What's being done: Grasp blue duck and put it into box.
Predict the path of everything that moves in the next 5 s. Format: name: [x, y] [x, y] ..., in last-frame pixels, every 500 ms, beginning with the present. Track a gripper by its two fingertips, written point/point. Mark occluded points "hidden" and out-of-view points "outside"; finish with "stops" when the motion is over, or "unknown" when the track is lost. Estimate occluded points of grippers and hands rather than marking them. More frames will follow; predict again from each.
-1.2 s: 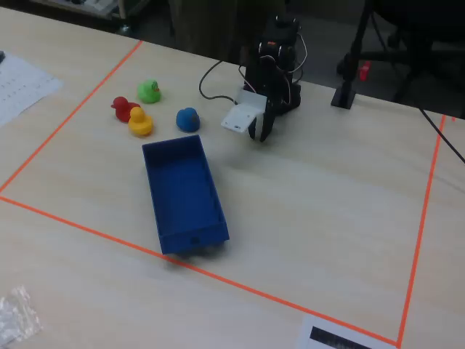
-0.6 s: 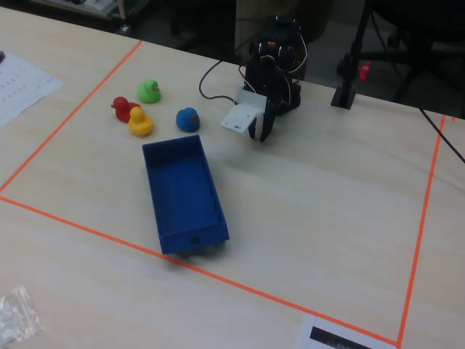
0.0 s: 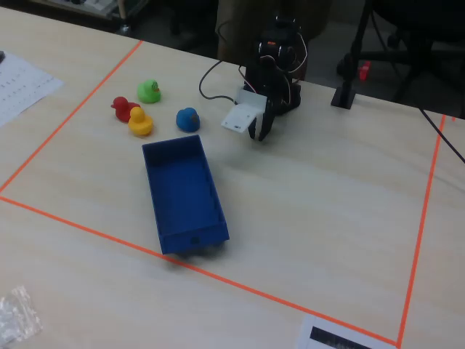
blue rubber duck: [188, 120] [188, 120] [188, 120] [188, 120] [188, 121] [188, 122] [181, 119] [182, 137] [186, 160] [190, 183] [190, 188]
black robot gripper: [253, 139]/[260, 141] [209, 114]/[217, 122] [191, 111]/[200, 124] [173, 108]/[183, 126] [175, 112]/[186, 132] [179, 116]/[192, 134] [177, 115]/[183, 127] [186, 120]/[191, 129] [199, 127]/[203, 133] [211, 135]/[215, 138] [224, 136]/[229, 139]

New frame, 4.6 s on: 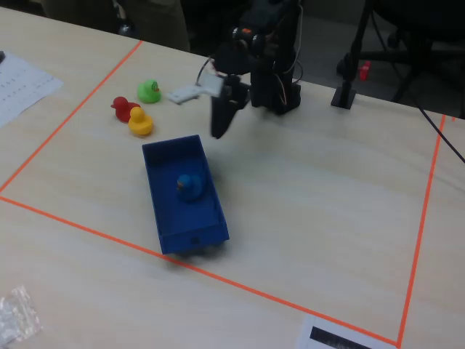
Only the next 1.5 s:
black robot gripper: [214, 136]/[217, 139] [226, 137]/[232, 139] [239, 137]/[246, 140] [247, 137]/[254, 140]

